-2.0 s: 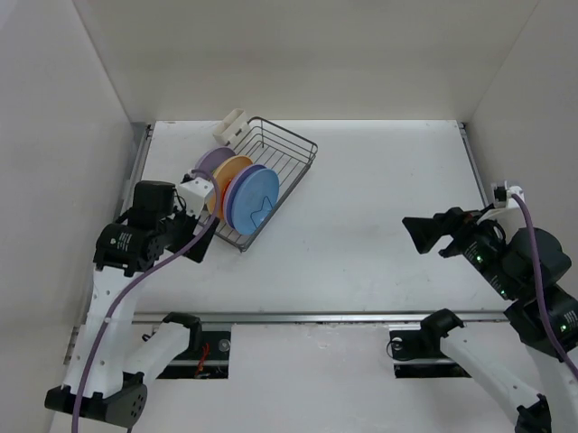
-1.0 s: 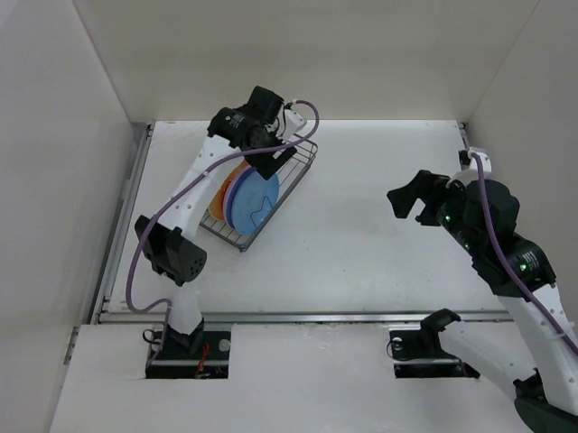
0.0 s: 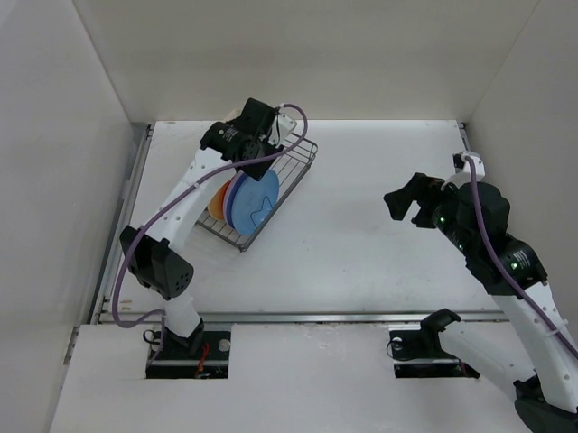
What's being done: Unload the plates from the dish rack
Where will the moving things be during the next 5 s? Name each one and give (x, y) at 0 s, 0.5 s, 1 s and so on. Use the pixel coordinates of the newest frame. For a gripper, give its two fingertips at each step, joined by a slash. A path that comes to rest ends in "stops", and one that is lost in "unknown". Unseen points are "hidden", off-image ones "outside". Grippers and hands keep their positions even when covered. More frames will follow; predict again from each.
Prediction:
blue plate: (255, 201) (255, 201) (253, 201) (271, 182) (304, 217) (308, 218) (375, 173) (413, 202) (414, 210) stops
robot's left gripper: (248, 165)/(257, 172) (249, 177)/(256, 183) (245, 178)/(248, 180) (247, 158)/(250, 160) (287, 188)/(289, 190) (285, 184)/(300, 201) (240, 150)/(274, 169) (225, 167)/(252, 185) (229, 171)/(249, 186) (237, 177)/(249, 187) (234, 178)/(236, 180)
robot's right gripper: (387, 194)/(418, 198) (386, 198)/(416, 202) (387, 200)/(417, 204) (369, 206)/(396, 206) (344, 204)/(366, 199) (336, 208)/(336, 208) (397, 188)/(398, 188) (435, 218)/(436, 219) (427, 224)/(439, 247) (443, 204)/(457, 228) (430, 198)/(449, 218)

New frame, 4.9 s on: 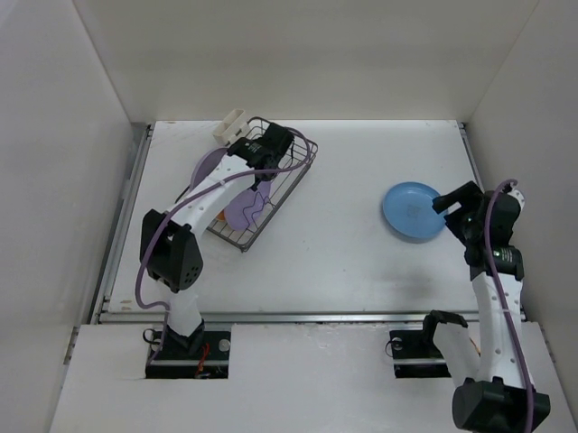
purple plate: (247, 198) (273, 198) (292, 214) (312, 217) (385, 198) (420, 203) (415, 209) stops
robot's left gripper: (234, 178)/(236, 180) (239, 158)/(241, 160) (278, 200)/(280, 202) (265, 184)/(288, 211) (227, 162)/(261, 185) (228, 184)/(257, 208) (229, 182)/(258, 206) (230, 186)/(257, 211) (229, 186)/(255, 212) (232, 188)/(254, 209) (226, 177)/(245, 192)
robot's right gripper: (436, 199)/(454, 220) (394, 194)/(415, 198) (334, 211)/(349, 203) (327, 212)/(329, 211) (428, 188)/(430, 191) (437, 215)/(438, 218) (431, 204)/(446, 227) (425, 209)/(442, 230) (415, 203)/(431, 220) (415, 193)/(430, 208) (419, 170)/(438, 182)

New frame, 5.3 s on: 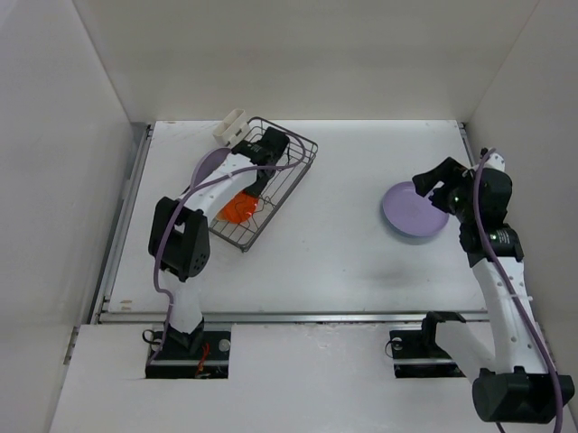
small orange plate: (239, 200) (239, 198) (244, 183) (281, 197) (322, 245) (329, 254) stops
pale yellow plate: (231, 188) (231, 188) (231, 188) (231, 188) (231, 188) (231, 188) (231, 188) (231, 188) (231, 187) (234, 181) (267, 172)
robot's left gripper: (229, 180)/(243, 190) (229, 189)/(230, 190) (230, 172)/(232, 173) (273, 186)/(274, 187) (313, 232)/(316, 235) (305, 213)/(320, 231) (218, 150)/(248, 170) (212, 170)/(221, 176) (215, 172)/(219, 174) (212, 164)/(214, 165) (234, 154)/(236, 156)
robot's right gripper: (415, 177)/(434, 188) (418, 180)/(438, 191) (416, 182)/(437, 192) (417, 184)/(437, 194) (421, 188)/(442, 198) (423, 191)/(444, 202) (422, 196)/(443, 206) (418, 202)/(439, 212) (418, 202)/(439, 212) (416, 203)/(436, 212) (395, 203)/(419, 209)

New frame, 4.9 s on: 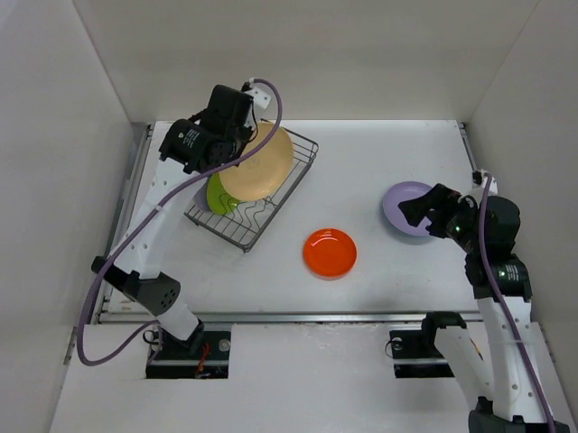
pale yellow plate: (256, 161) (304, 205) (330, 227) (339, 213) (403, 186) (426, 199) (415, 207) stops
small green plate: (225, 189) (225, 189) (225, 189) (225, 189) (225, 189) (225, 189) (225, 189) (225, 189) (226, 183) (226, 174) (227, 165)
robot's left gripper: (227, 148)/(229, 150) (298, 202)/(300, 203) (306, 205)/(307, 207) (282, 177)/(307, 202) (209, 152)/(247, 169) (207, 174)/(242, 192) (214, 175)/(248, 192) (217, 179)/(245, 198) (213, 170)/(233, 185) (213, 182)/(215, 183) (213, 166)/(215, 167)
robot's right gripper: (401, 203)/(425, 211) (364, 206)/(384, 205) (350, 218)/(364, 218) (365, 213)/(366, 213) (439, 200)/(439, 201) (443, 217)/(444, 217) (439, 207)/(455, 228) (426, 215)/(434, 224) (410, 203)/(418, 208) (402, 204)/(410, 209) (397, 204)/(406, 209)

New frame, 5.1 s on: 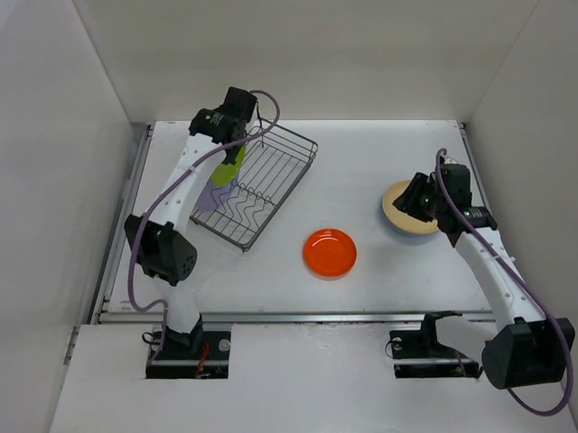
small green plate: (228, 162) (274, 188) (315, 222) (324, 234) (332, 243) (331, 249) stops
purple plate: (215, 180) (215, 180) (215, 180) (215, 180) (215, 180) (215, 180) (215, 180) (215, 180) (230, 164) (249, 145) (306, 207)
robot's left gripper: (215, 157)/(217, 158) (272, 184)/(274, 186) (299, 210)/(300, 212) (297, 199)/(308, 216) (241, 161)/(272, 182) (222, 161)/(255, 182) (189, 151)/(222, 171) (197, 166)/(206, 172) (196, 160)/(200, 162) (224, 138)/(227, 140) (285, 195)/(287, 198)
robot's right gripper: (394, 202)/(404, 206) (351, 205)/(373, 201) (333, 218)/(355, 213) (339, 221)/(339, 221) (354, 243)/(354, 243) (346, 252)/(367, 257) (341, 250)/(364, 254) (345, 240)/(369, 244) (347, 238)/(372, 242) (346, 222)/(373, 224) (329, 213)/(351, 213)

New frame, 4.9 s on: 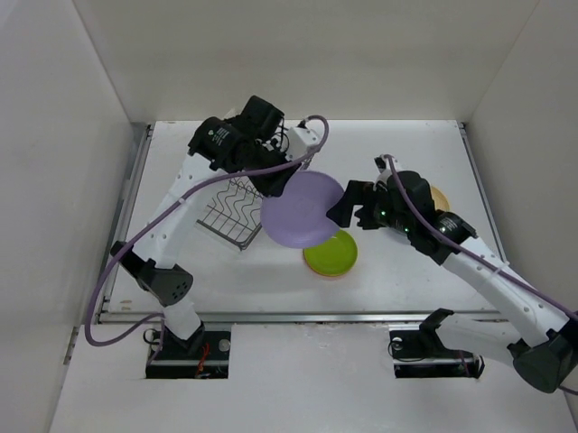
purple plate: (303, 209) (322, 198) (404, 160) (409, 178) (413, 196) (415, 205) stops
robot's left gripper: (279, 190)/(281, 193) (285, 177)/(303, 205) (252, 145)/(287, 167) (224, 163)/(259, 184) (219, 162)/(254, 185) (227, 164)/(261, 187) (226, 162)/(259, 186) (225, 162)/(258, 186) (226, 161)/(258, 186) (153, 160)/(195, 172) (113, 209)/(157, 207)
robot's right gripper: (328, 212)/(354, 212) (350, 210)/(352, 210) (419, 188)/(420, 189) (444, 212)/(445, 214) (420, 212)/(438, 236) (432, 199)/(448, 218) (419, 212)/(426, 218) (417, 213)/(425, 220) (412, 196)/(424, 205) (476, 169)/(509, 194) (505, 229)/(539, 253)

